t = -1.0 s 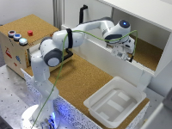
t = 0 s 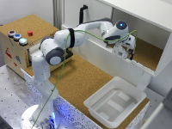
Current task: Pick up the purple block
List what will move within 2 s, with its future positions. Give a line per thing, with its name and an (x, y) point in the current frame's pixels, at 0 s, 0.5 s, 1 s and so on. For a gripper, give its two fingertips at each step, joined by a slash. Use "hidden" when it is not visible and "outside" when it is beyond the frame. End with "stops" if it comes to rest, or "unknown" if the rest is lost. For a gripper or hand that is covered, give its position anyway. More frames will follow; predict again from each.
gripper: (128, 48)/(118, 44) (131, 50)/(121, 46) (134, 51)/(125, 46) (135, 51)/(128, 47) (135, 48)/(131, 47)

